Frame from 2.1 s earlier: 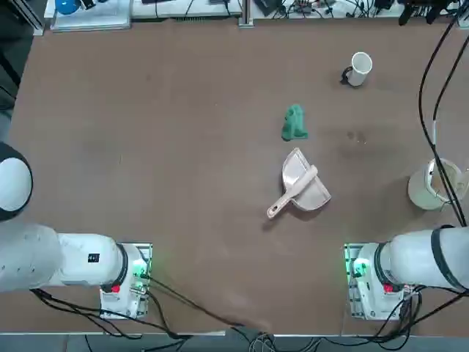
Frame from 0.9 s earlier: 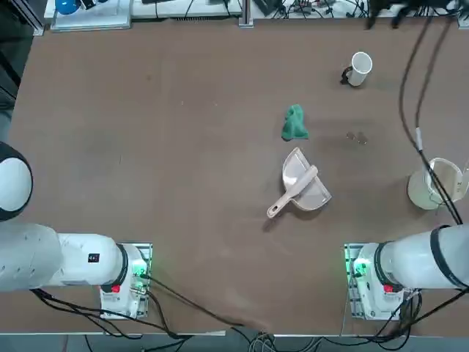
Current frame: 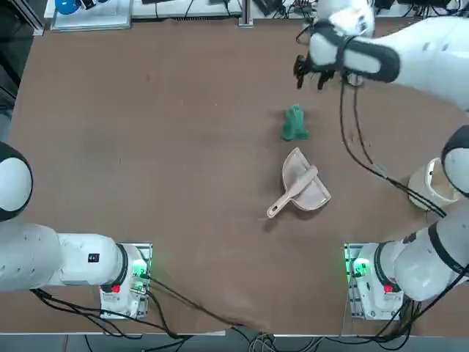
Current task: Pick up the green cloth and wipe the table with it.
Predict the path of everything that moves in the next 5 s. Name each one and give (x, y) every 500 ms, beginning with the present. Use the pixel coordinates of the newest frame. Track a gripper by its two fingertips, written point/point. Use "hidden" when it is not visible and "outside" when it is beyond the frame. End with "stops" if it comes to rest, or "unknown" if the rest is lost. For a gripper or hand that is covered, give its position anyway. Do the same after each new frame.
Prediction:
green cloth: (295, 123) (295, 123) (295, 123) (295, 124) (295, 124) (295, 124) (299, 119) (317, 107) (345, 102) (368, 109) (372, 125)
right gripper: (299, 88)/(320, 89) (295, 101)/(315, 100) (291, 114)/(309, 111) (289, 122)/(303, 118) (288, 125)/(298, 122) (288, 125)/(294, 124) (295, 114)/(300, 113) (316, 97)/(321, 96) (344, 90)/(348, 90) (368, 98)/(372, 98) (370, 118)/(374, 117)

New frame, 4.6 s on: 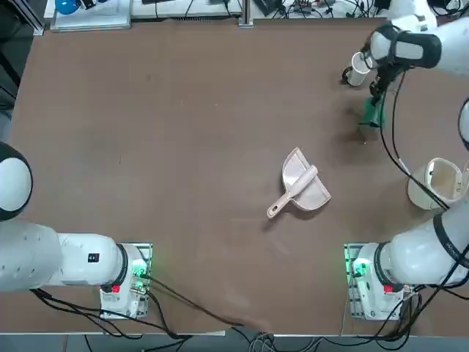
green cloth: (373, 113) (371, 129) (357, 138) (330, 135) (319, 132) (334, 134) (362, 133) (380, 133) (368, 136) (341, 139) (323, 140)
right gripper: (373, 103)/(377, 103) (369, 122)/(373, 122) (351, 132)/(355, 131) (324, 126)/(328, 126) (316, 122)/(321, 122) (330, 125)/(335, 125) (357, 125)/(361, 126) (374, 124)/(379, 125) (362, 126)/(367, 127) (335, 130)/(339, 130) (317, 132)/(321, 132)

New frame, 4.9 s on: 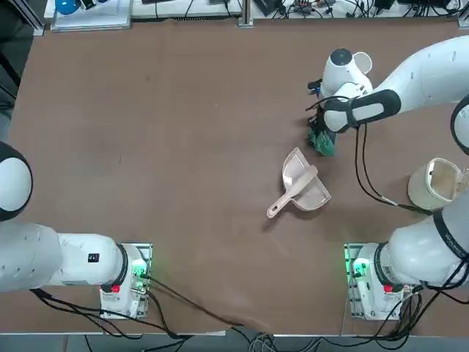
green cloth: (321, 141) (331, 138) (340, 135) (342, 132) (322, 125) (309, 118) (299, 117) (297, 120) stops
right gripper: (314, 133)/(319, 133) (324, 130)/(329, 130) (334, 127)/(338, 127) (336, 124)/(340, 124) (316, 119)/(320, 119) (304, 111)/(308, 110) (296, 105)/(302, 104) (295, 102)/(307, 100) (295, 100)/(313, 95) (320, 65)/(339, 57) (348, 40)/(371, 32)

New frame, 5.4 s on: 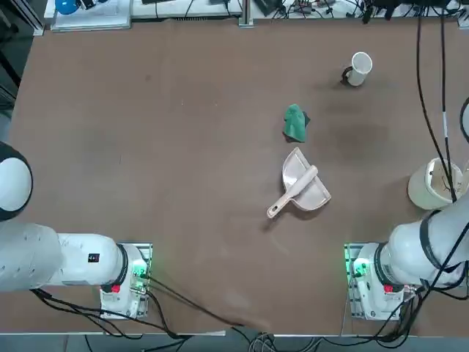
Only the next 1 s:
right gripper: (365, 23)/(388, 21) (380, 16)/(405, 16) (390, 23)/(416, 23)

